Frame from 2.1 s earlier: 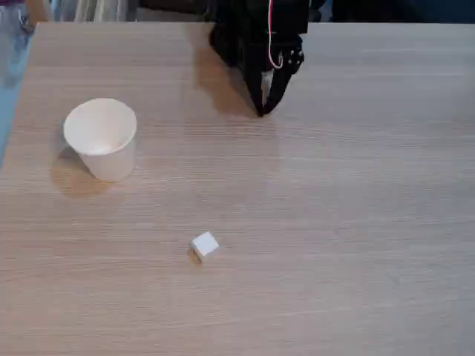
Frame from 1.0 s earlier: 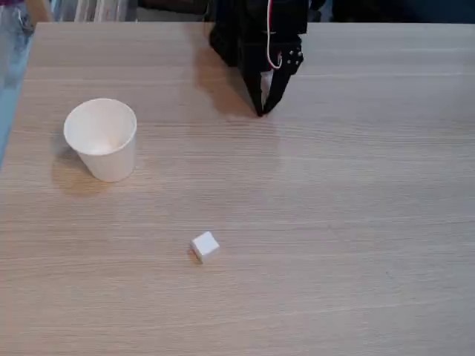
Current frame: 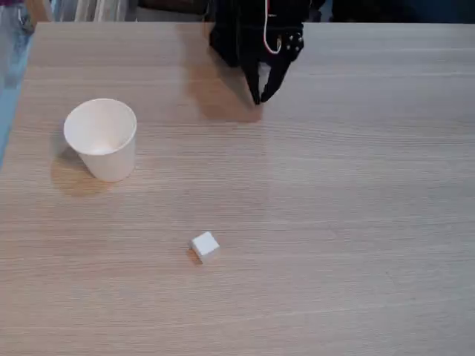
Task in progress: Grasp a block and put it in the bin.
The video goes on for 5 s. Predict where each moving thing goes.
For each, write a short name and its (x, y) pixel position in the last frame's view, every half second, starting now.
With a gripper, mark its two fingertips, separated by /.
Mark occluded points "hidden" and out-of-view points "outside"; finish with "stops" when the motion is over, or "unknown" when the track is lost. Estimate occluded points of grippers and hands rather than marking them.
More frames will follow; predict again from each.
gripper: (261, 104)/(261, 104) (256, 106)/(256, 106) (240, 128)/(246, 129) (236, 147)/(253, 150) (241, 150)/(266, 157) (232, 175)/(259, 185) (226, 202)/(254, 214) (215, 223)/(243, 237) (205, 230)/(231, 247) (197, 240)/(222, 257) (193, 242)/(206, 251)

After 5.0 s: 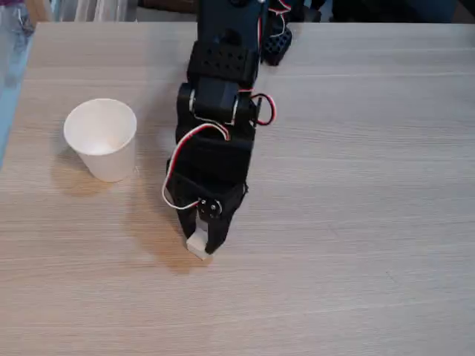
small white block: (200, 245) (200, 244) (175, 217) (146, 180) (117, 143) (95, 116) (93, 111) hidden hidden hidden hidden
gripper: (193, 242)/(206, 251) (193, 244)/(206, 252) (171, 218)/(186, 224) (125, 166)/(140, 173) (108, 132)/(123, 140) (86, 118)/(99, 126) (88, 110)/(101, 119) (96, 114)/(121, 130) (103, 117)/(105, 119) (147, 125)/(147, 125) (215, 132)/(215, 132)

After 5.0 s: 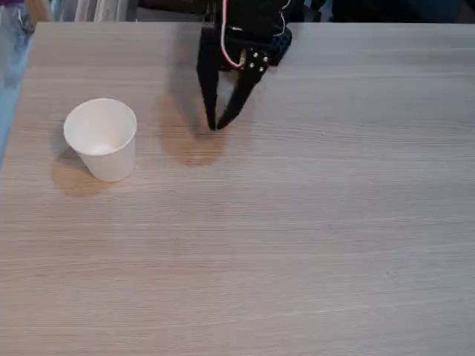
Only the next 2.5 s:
gripper: (215, 132)/(215, 132) (255, 133)/(255, 133) (272, 135)/(272, 135) (270, 120)/(270, 120) (263, 115)/(263, 115) (261, 115)/(261, 115)

